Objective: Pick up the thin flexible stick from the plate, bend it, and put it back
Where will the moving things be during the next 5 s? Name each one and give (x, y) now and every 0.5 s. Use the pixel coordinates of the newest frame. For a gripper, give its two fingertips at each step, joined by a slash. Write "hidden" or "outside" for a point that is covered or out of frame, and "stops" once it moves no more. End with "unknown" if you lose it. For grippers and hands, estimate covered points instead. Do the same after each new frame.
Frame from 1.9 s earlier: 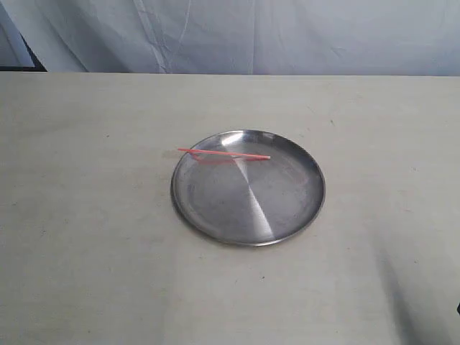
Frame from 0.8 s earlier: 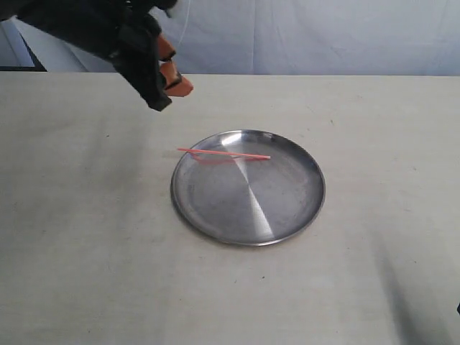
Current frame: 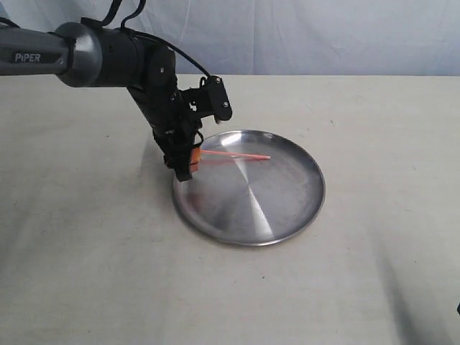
thin orange flexible stick: (224, 153) (224, 153) (224, 153) (224, 153) (223, 152) (217, 145) (224, 142) (270, 151) (287, 169) (290, 175) (299, 173)
robot's left gripper: (186, 142)/(192, 171) (192, 144)/(199, 172) (190, 146)/(199, 174) (190, 141)/(200, 168) (190, 145)/(200, 168) (195, 153)/(196, 155) (192, 146)/(193, 149) (258, 170)/(260, 172) (251, 216)/(253, 219) (253, 210)/(255, 213) (264, 209)/(265, 213)

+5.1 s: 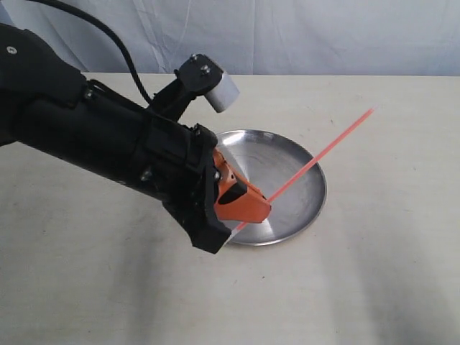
thin orange flexible stick: (301, 172) (303, 171) (305, 178) (308, 180) (310, 183) (311, 184) (318, 182) (324, 180) stops
robot's left gripper: (266, 210)/(268, 213) (272, 210)/(274, 213) (273, 217)/(274, 220) (275, 216)/(277, 219) (277, 227)/(278, 231) (277, 230)/(279, 234) (291, 228)/(293, 231) (298, 232)/(300, 234) (306, 227)/(309, 229) (302, 238)/(305, 240) (298, 260)/(317, 275)
robot's right gripper: outside (416, 124)/(420, 158) (347, 99)/(363, 128) (330, 126)/(331, 128) (328, 126)/(329, 129) (327, 127)/(329, 129) (328, 123)/(329, 124) (329, 122)/(331, 123) (329, 119)/(330, 120) (326, 121)/(328, 122) (323, 125)/(324, 126)

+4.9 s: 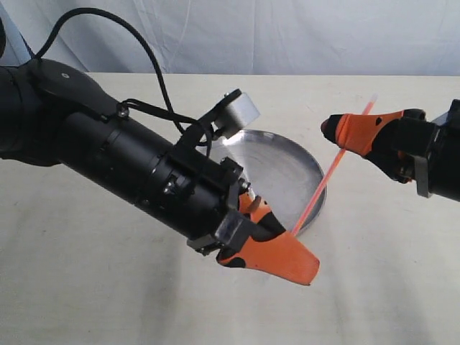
thin orange flexible stick: (323, 183) (323, 185) (326, 196) (317, 189) (329, 183) (341, 177) (329, 172) (318, 168) (307, 164) (297, 166) (286, 169)
robot's left gripper: (298, 261)/(317, 276) (287, 259)/(311, 279) (264, 248)/(288, 277) (280, 247)/(291, 259) (313, 248)/(315, 250) (339, 217)/(341, 219) (340, 207)/(342, 209) (311, 149)/(313, 150) (310, 144)/(312, 145) (310, 146)/(312, 146) (302, 153)/(303, 154)
robot's right gripper: (323, 125)/(324, 126) (322, 125)/(324, 126) (327, 142)/(329, 143) (319, 128)/(321, 130) (331, 136)/(333, 136) (338, 137)/(340, 138) (339, 145)/(341, 146) (323, 171)/(325, 172) (300, 187)/(302, 187) (291, 187)/(292, 187) (273, 192)/(274, 192)

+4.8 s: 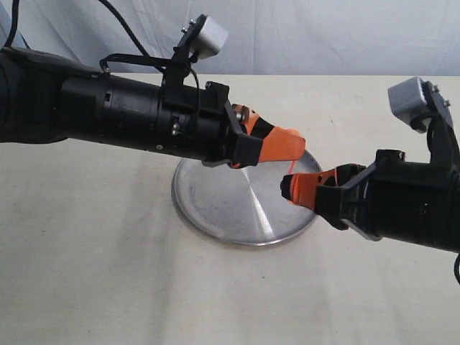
thin orange flexible stick: (292, 167) (277, 172) (263, 181) (258, 198) (257, 210) (256, 208) (255, 206) (258, 197) (266, 178) (267, 172) (270, 165)
robot's left gripper: (307, 149)/(308, 150) (295, 160)/(297, 160) (290, 167)/(291, 168) (284, 189)/(285, 190) (280, 201)/(281, 202) (276, 207)/(277, 208) (275, 204)/(277, 205) (274, 191)/(276, 192) (279, 168)/(281, 167) (291, 158)/(293, 156) (279, 151)/(280, 149)
robot's right gripper: (279, 190)/(281, 190) (261, 196)/(263, 196) (249, 200)/(250, 199) (245, 220)/(246, 219) (247, 234)/(248, 232) (241, 235)/(241, 233) (242, 229)/(243, 227) (247, 219)/(248, 217) (255, 201)/(255, 199) (257, 193)/(258, 191) (249, 192)/(250, 191)

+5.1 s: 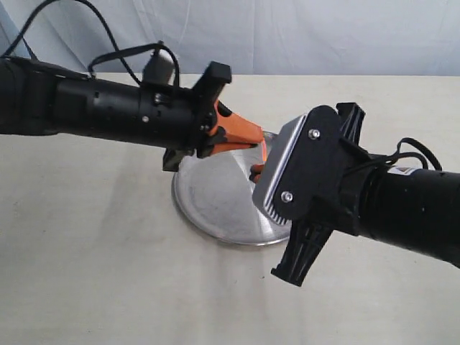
thin orange flexible stick: (264, 156) (195, 98) (176, 94) (206, 140) (236, 186) stops
robot's left gripper: (261, 137)/(263, 135) (180, 98)/(181, 97) (155, 93)/(156, 93) (162, 126)/(164, 125) (217, 159)/(237, 153) (189, 141)/(191, 141) (91, 54)/(91, 54) (54, 28)/(54, 29) stops
robot's right gripper: (252, 186)/(253, 184) (262, 176)/(262, 176) (261, 180)/(261, 180) (387, 91)/(387, 91) (396, 87)/(396, 87) (361, 102)/(361, 102) (273, 164)/(273, 164) outside outside outside outside

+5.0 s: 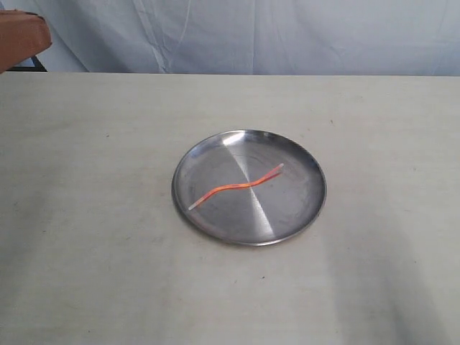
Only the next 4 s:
robot's left gripper: (54, 29)/(54, 29) (54, 32)/(54, 32) (54, 35)/(54, 36) outside outside outside outside stops

